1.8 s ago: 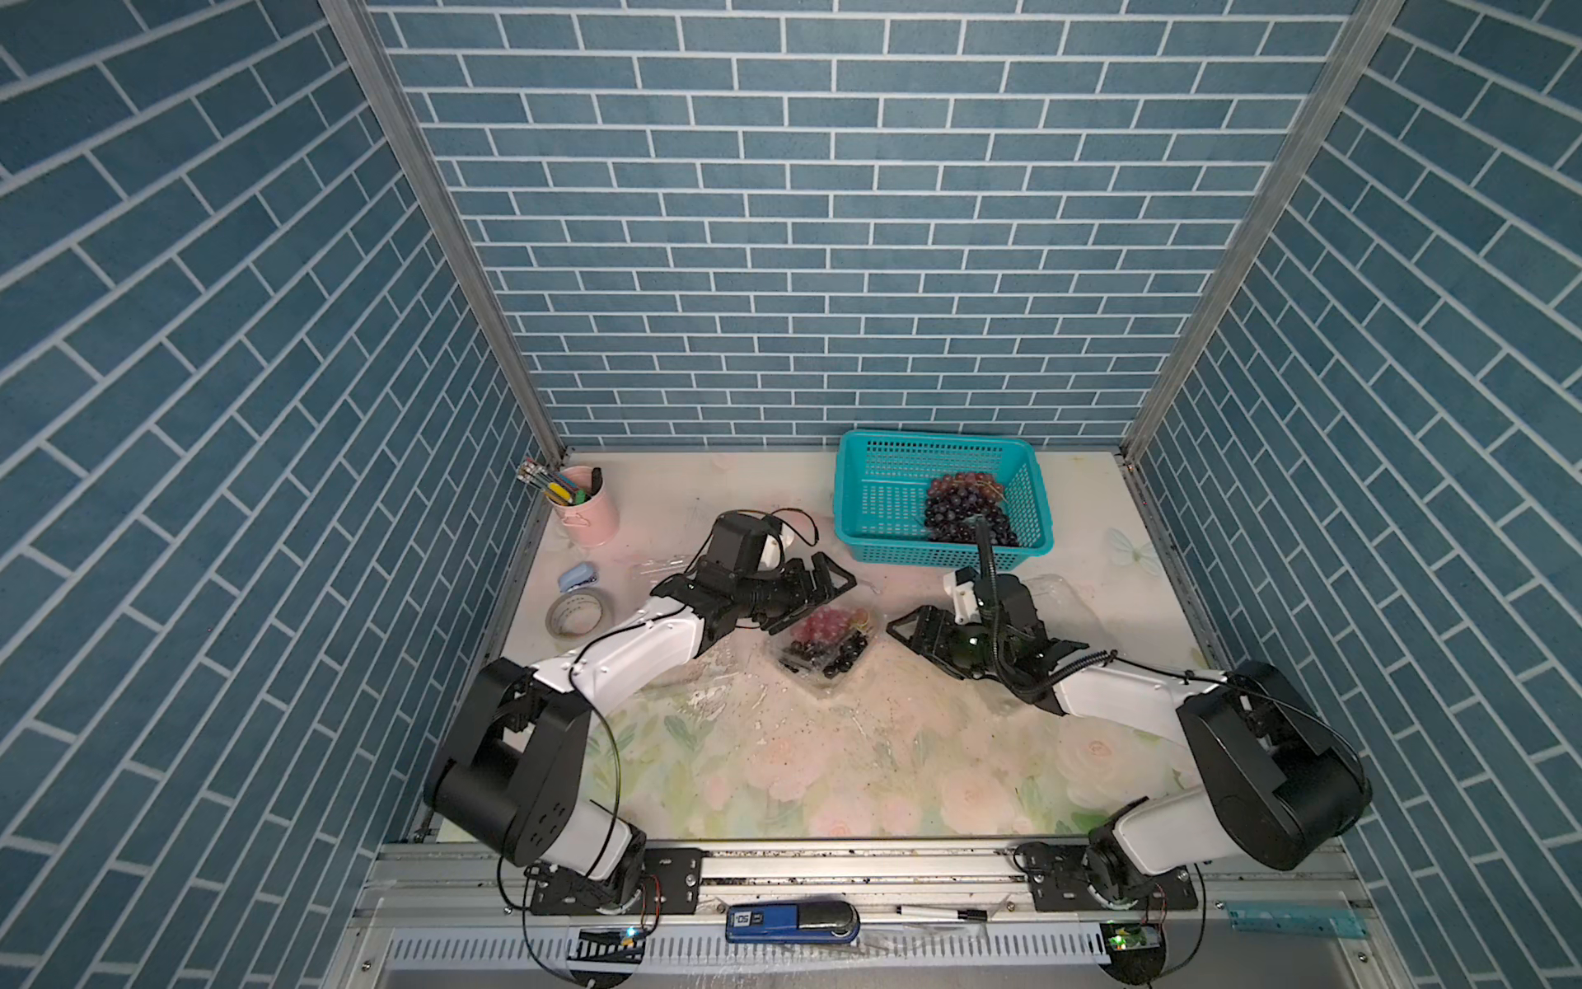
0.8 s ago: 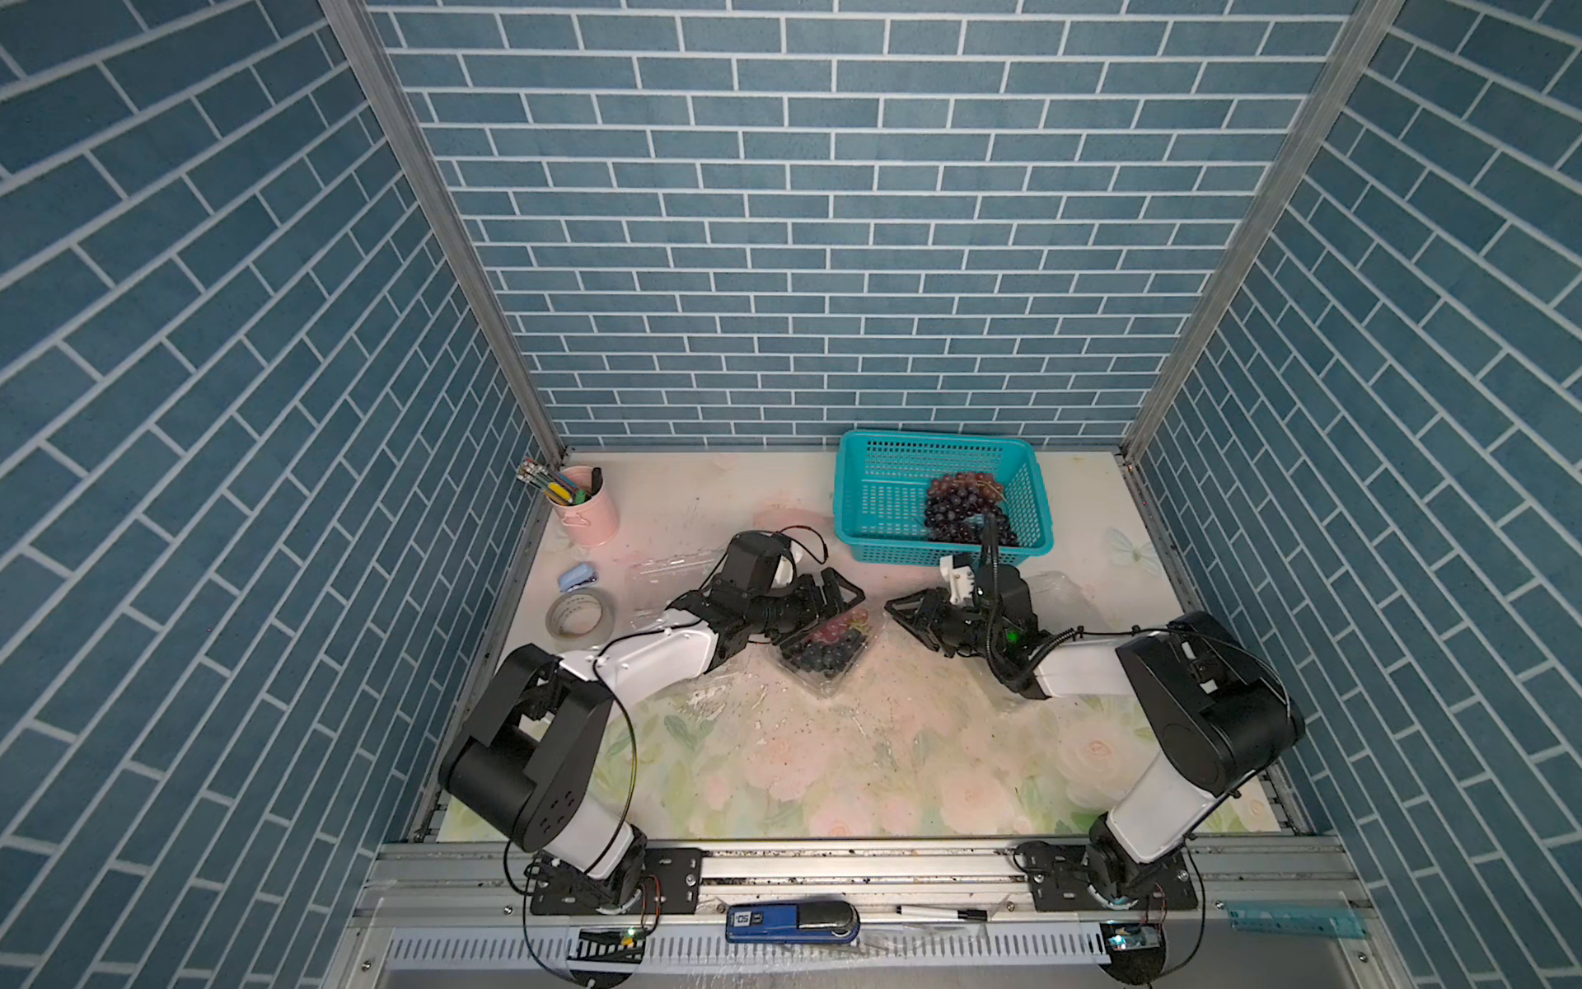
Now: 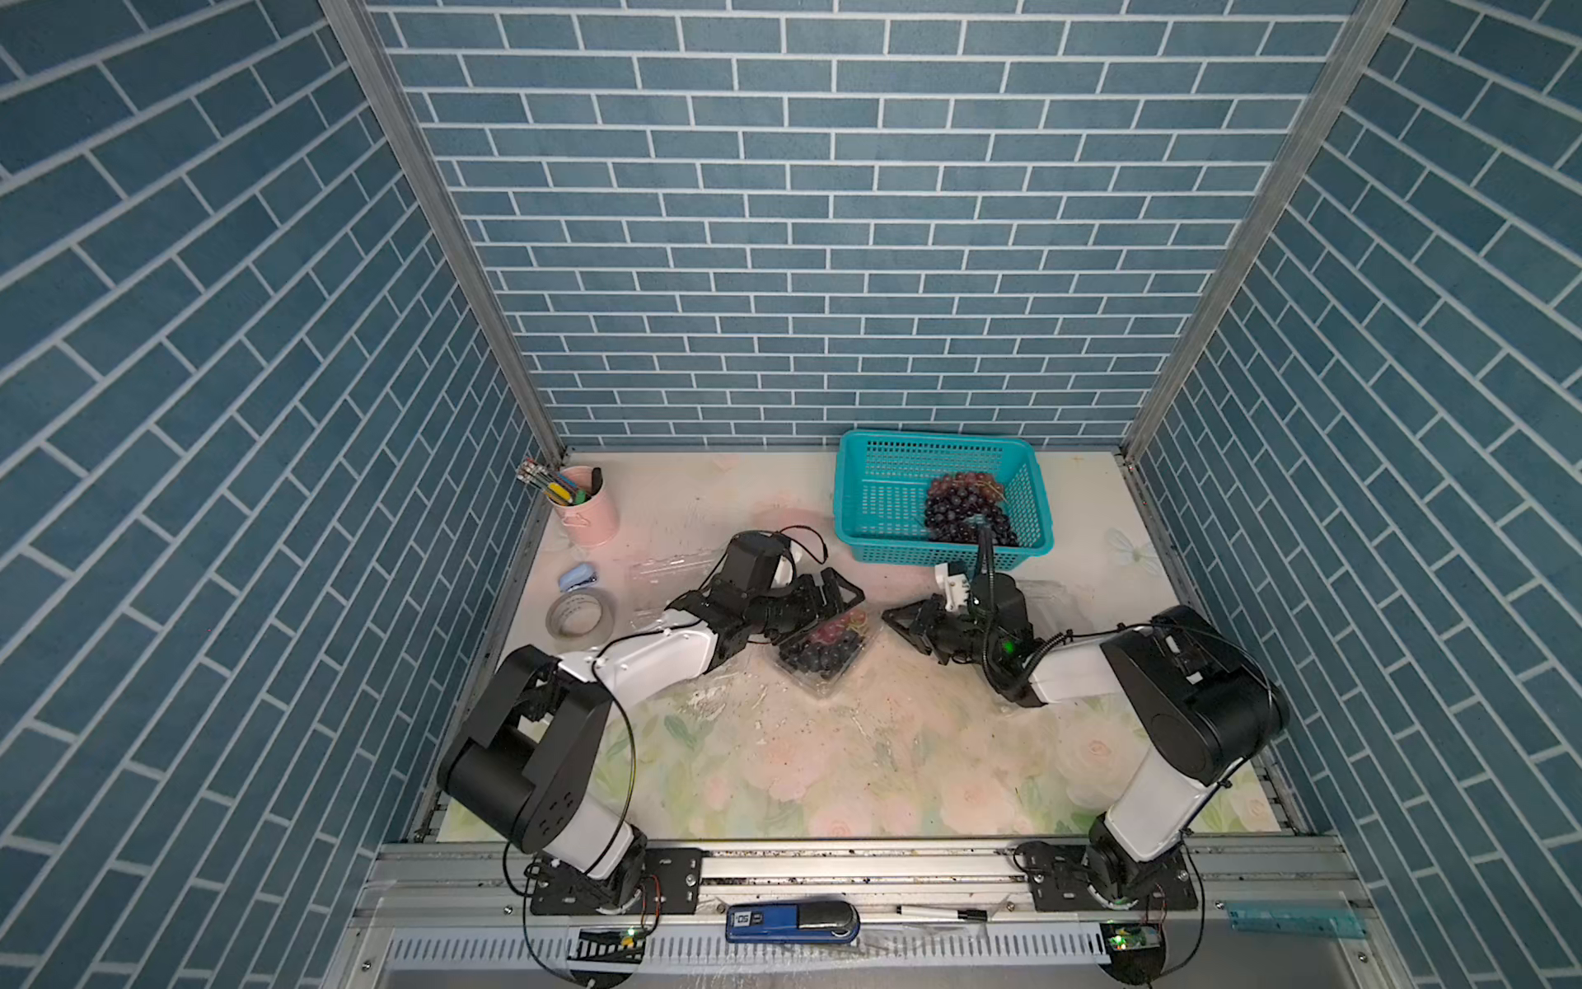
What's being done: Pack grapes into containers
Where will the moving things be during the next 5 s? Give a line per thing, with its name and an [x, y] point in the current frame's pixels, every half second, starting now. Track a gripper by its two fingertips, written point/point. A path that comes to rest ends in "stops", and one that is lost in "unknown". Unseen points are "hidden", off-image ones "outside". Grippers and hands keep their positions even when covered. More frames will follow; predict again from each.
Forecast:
clear clamshell of mixed grapes: [823, 645] [822, 644] [822, 642] [827, 640] [831, 635] [834, 623] stops
robot's left gripper: [822, 622]/[863, 597] [822, 623]/[862, 598] [777, 584]/[826, 563] [760, 670]/[805, 636] [778, 646]/[821, 613] [782, 612]/[826, 583] [758, 627]/[801, 595] [779, 686]/[804, 645] [783, 658]/[794, 640] [781, 678]/[792, 661] [792, 670]/[802, 654]
robot's right gripper: [884, 615]/[885, 618] [883, 617]/[884, 618] [880, 581]/[899, 593] [864, 599]/[894, 608] [856, 617]/[885, 626] [866, 630]/[895, 639] [885, 627]/[918, 635] [868, 600]/[900, 607] [870, 610]/[899, 621] stops

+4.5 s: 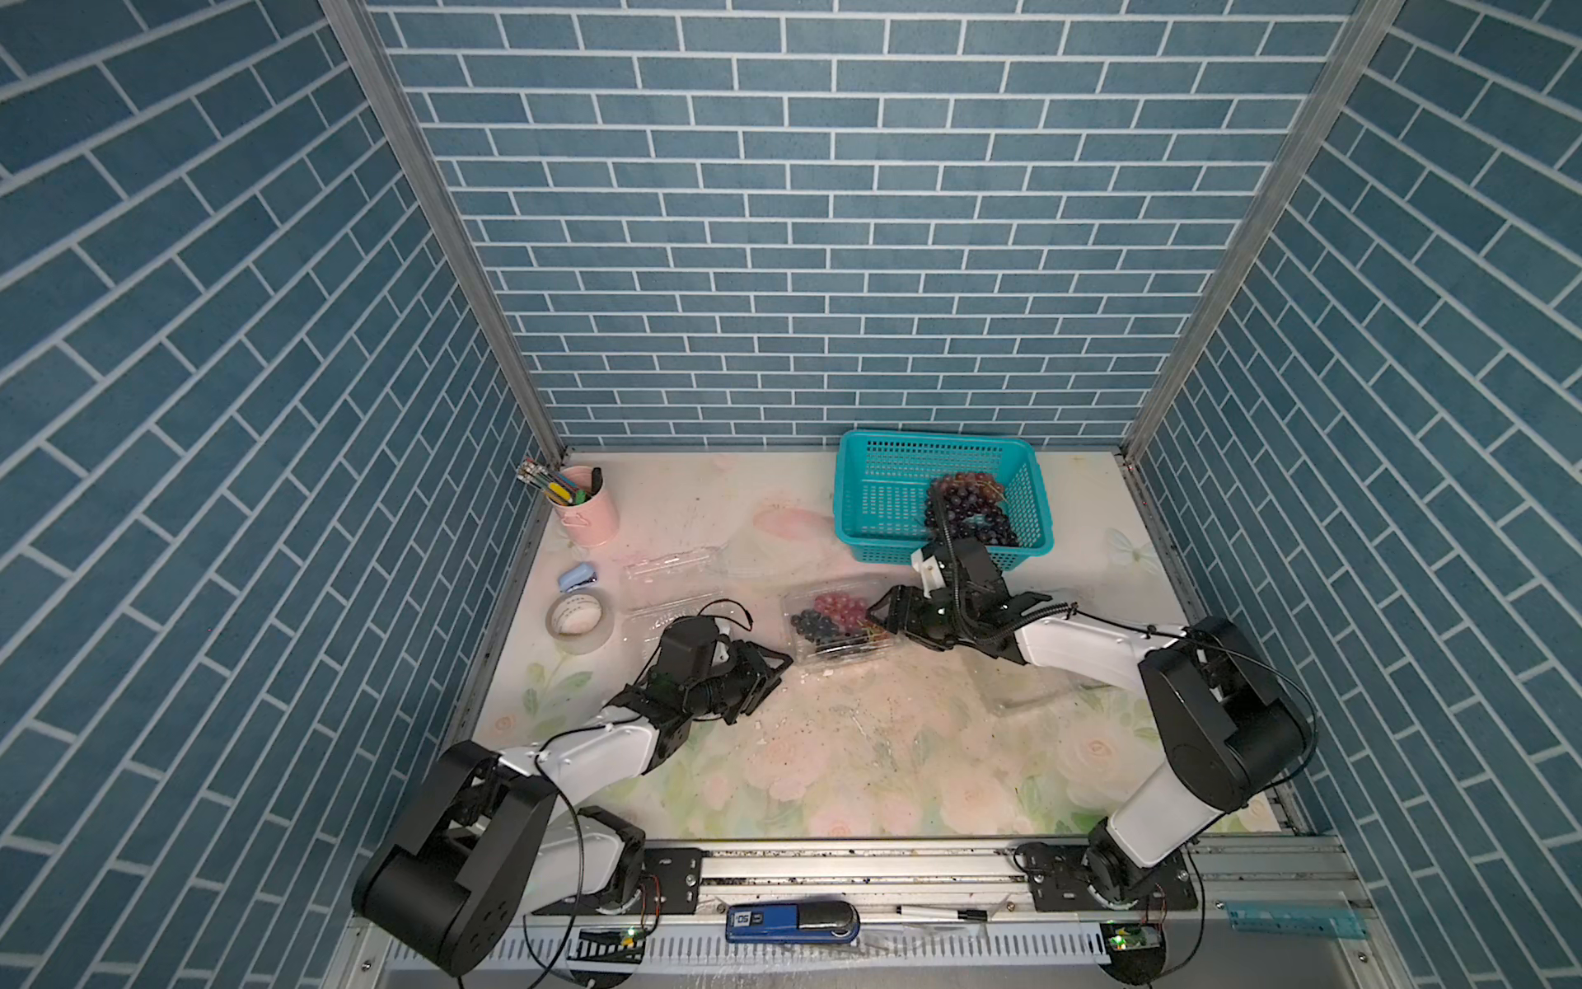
clear clamshell of mixed grapes: [840, 621] [843, 616] [841, 614] [840, 613] [840, 612] [840, 611] [840, 611] [830, 608] [802, 591] [783, 567] [775, 553]
robot's left gripper: [781, 678]/[792, 661] [792, 670]/[802, 654] [790, 664]/[798, 650] [790, 658]/[796, 648] [788, 652]/[792, 645] [787, 648]/[790, 644] [781, 655]/[789, 642] [754, 651]/[782, 621] [763, 625]/[792, 590] [748, 592]/[775, 554] [749, 583]/[780, 545]
robot's right gripper: [868, 614]/[896, 627] [867, 618]/[895, 631] [862, 622]/[889, 635] [861, 623]/[889, 636] [860, 624]/[888, 637] [860, 625]/[887, 637] [860, 625]/[887, 638] [856, 627]/[884, 639] [828, 605]/[855, 618] [786, 562]/[812, 575] [834, 581]/[870, 588]

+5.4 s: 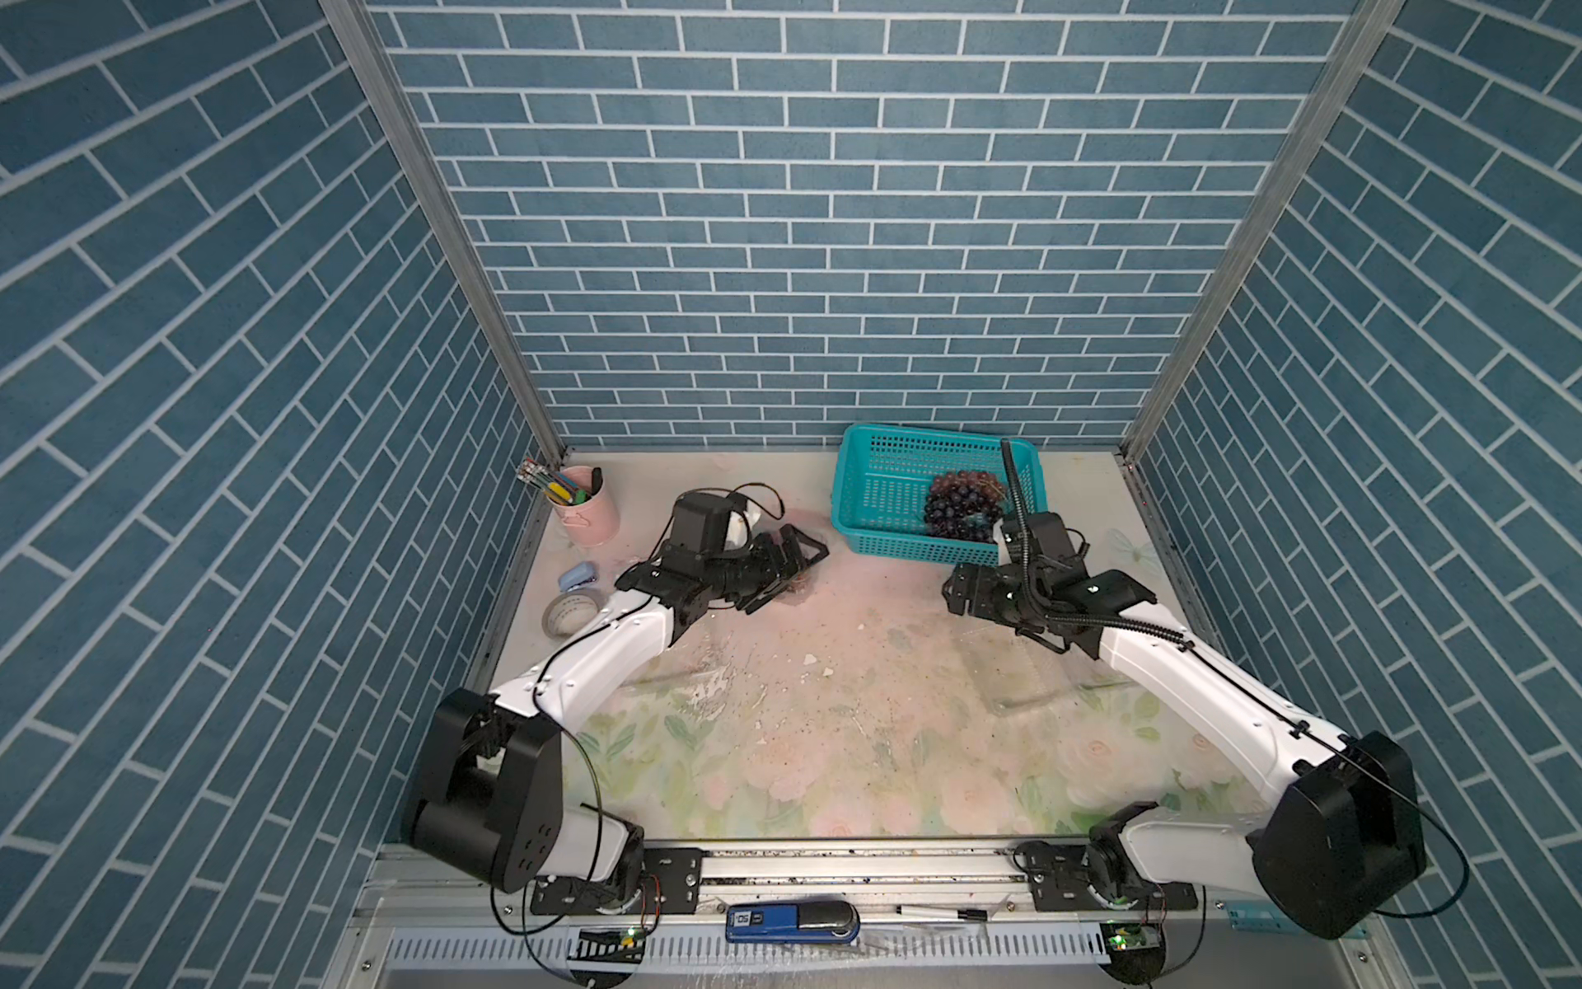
clear plastic clamshell: [1038, 643] [1038, 643] [1011, 645] [970, 653] [969, 651] [951, 649] [923, 641] stops
robot's left gripper: [789, 582]/[828, 552] [850, 584]/[893, 561] [821, 577]/[863, 552] [817, 580]/[859, 556] [875, 633]/[921, 617] [883, 637]/[928, 620] [866, 650]/[910, 630] [797, 624]/[845, 604] [845, 522]/[895, 514] [866, 526]/[916, 519] [862, 538]/[909, 525]
robot's right gripper: [944, 591]/[997, 603] [952, 610]/[1004, 627] [886, 636]/[934, 643] [912, 639]/[966, 638] [983, 686]/[1040, 714] [949, 655]/[1003, 675] [929, 650]/[982, 660] [939, 633]/[995, 640] [992, 481]/[1048, 486] [952, 507]/[993, 509] [923, 525]/[966, 529]

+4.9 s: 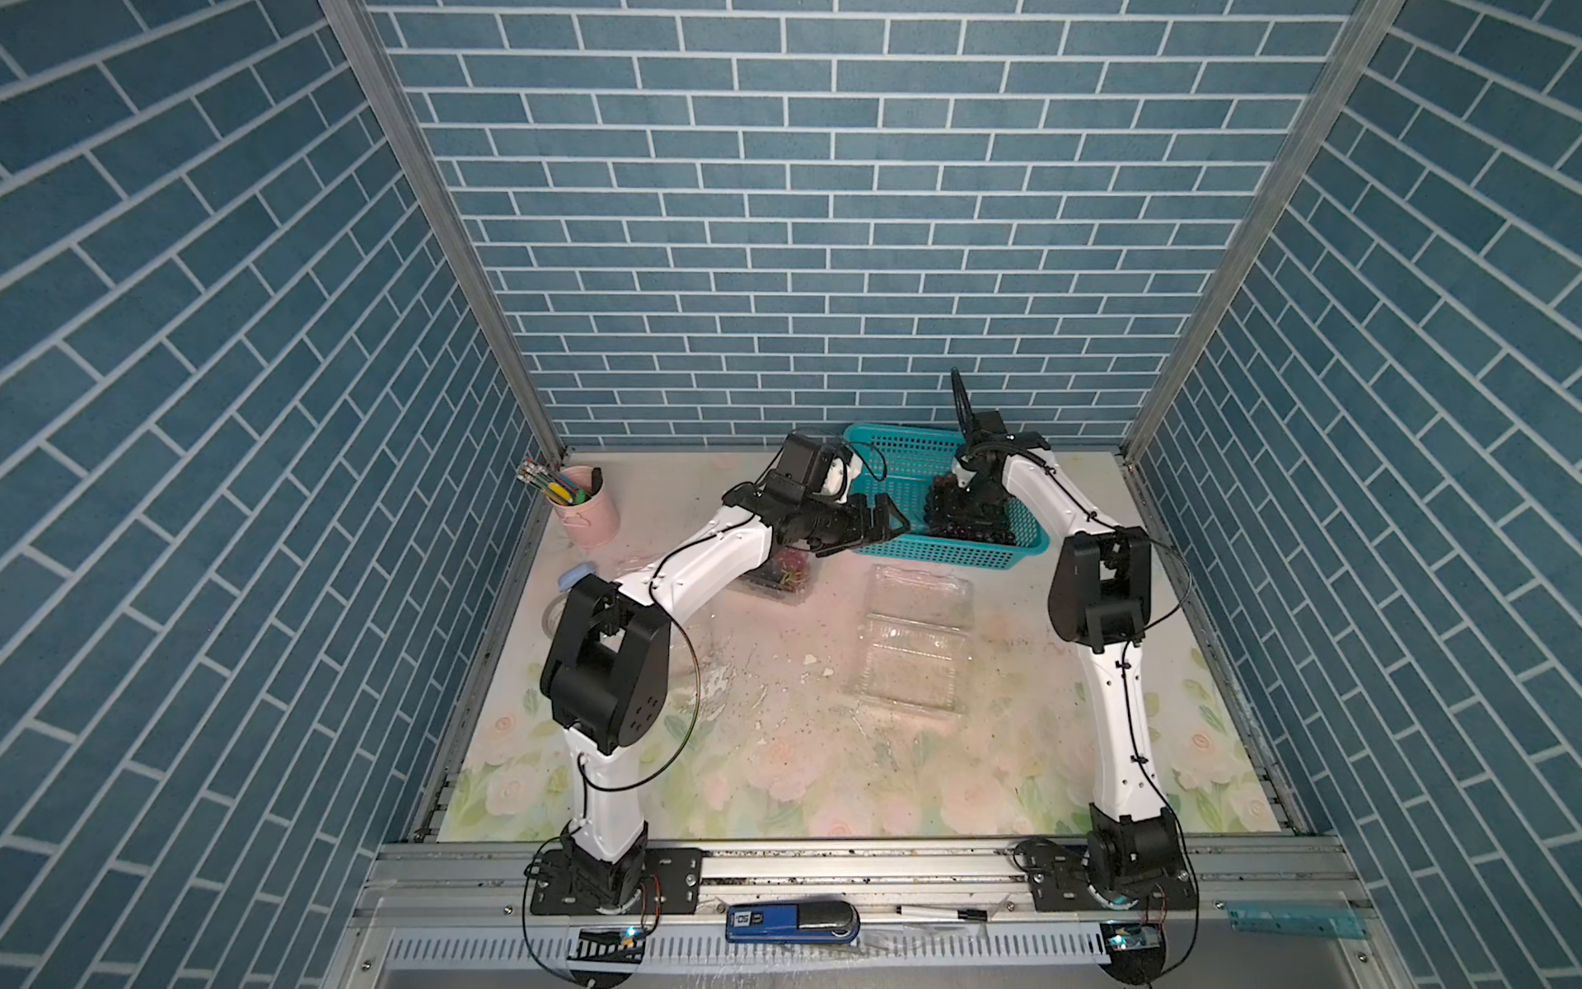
dark purple grape bunch: [969, 517] [966, 518] [966, 517] [966, 518] [966, 519] [966, 521] [966, 522] [963, 514] [963, 509] [959, 527] [938, 607]
robot's left gripper: [861, 539]/[908, 526] [864, 538]/[909, 523] [856, 551]/[901, 534] [856, 545]/[899, 528] [856, 546]/[900, 528] [859, 548]/[901, 528] [859, 548]/[901, 528] [859, 548]/[901, 528] [857, 553]/[900, 532] [845, 546]/[887, 526] [822, 590]/[862, 567]
robot's right gripper: [929, 525]/[970, 528] [930, 527]/[950, 528] [933, 476]/[951, 480] [956, 502]/[993, 508] [942, 522]/[983, 532] [928, 534]/[973, 539] [928, 542]/[952, 541] [936, 507]/[950, 512] [941, 473]/[953, 480] [944, 500]/[958, 506] [930, 606]/[945, 612]

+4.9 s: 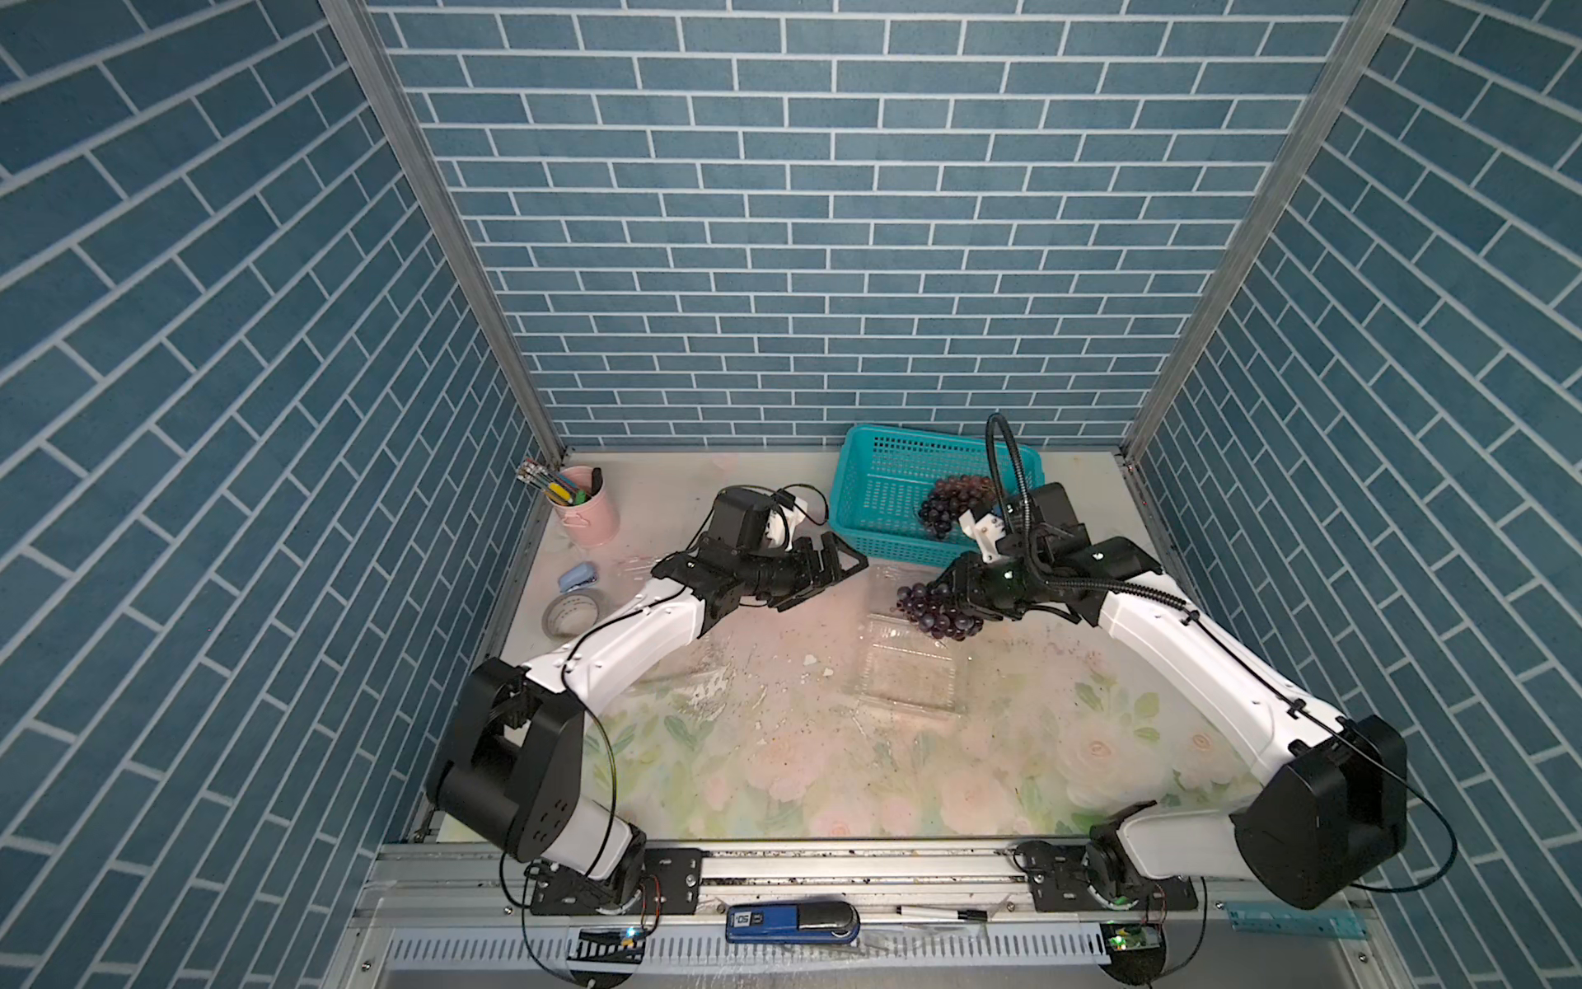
dark purple grape bunch: [939, 608] [934, 603] [933, 607] [930, 626] [927, 657] [924, 673] stops
robot's left gripper: [825, 584]/[866, 561] [821, 586]/[861, 564] [825, 578]/[864, 555] [825, 581]/[865, 558] [824, 585]/[864, 561] [824, 585]/[864, 561] [825, 586]/[864, 562] [835, 605]/[871, 581] [864, 661]/[899, 640] [862, 679]/[900, 659] [874, 676]/[913, 656]
robot's right gripper: [929, 593]/[944, 598] [924, 587]/[940, 593] [918, 559]/[933, 565] [905, 633]/[923, 639] [902, 649]/[929, 654] [911, 650]/[951, 654] [912, 666]/[959, 665] [906, 657]/[962, 650] [901, 653]/[956, 654] [905, 658]/[958, 662] [906, 662]/[959, 667]

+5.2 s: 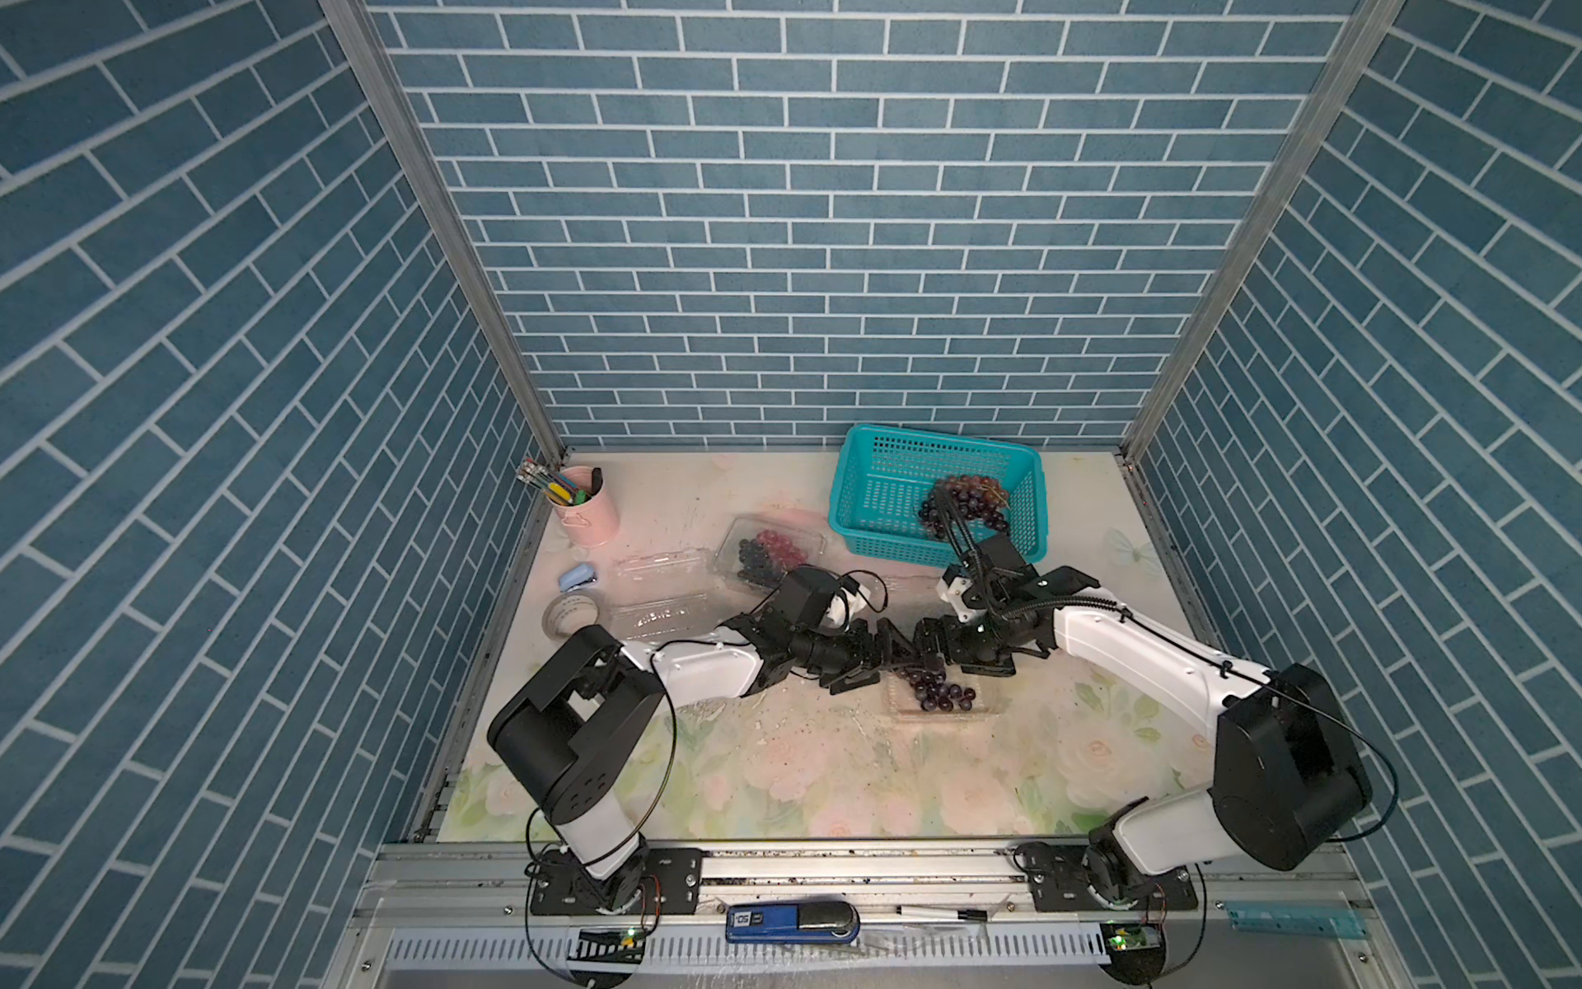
dark purple grape bunch: [929, 680] [923, 672] [922, 671] [926, 677] [940, 685] [948, 687] [955, 689] stops
robot's left gripper: [881, 677]/[920, 657] [856, 634]/[893, 613] [841, 635]/[871, 597] [867, 607]/[888, 563] [878, 607]/[898, 564] [878, 607]/[897, 563] [872, 607]/[890, 564] [870, 609]/[889, 567] [880, 564]/[898, 521] stops
robot's right gripper: [907, 664]/[960, 669] [926, 648]/[982, 652] [916, 617]/[976, 611] [918, 655]/[977, 639] [941, 673]/[1000, 652] [915, 640]/[975, 624] [912, 664]/[971, 647] [925, 661]/[985, 642] [993, 513]/[1054, 519] [964, 470]/[1008, 478] [922, 509]/[966, 517]

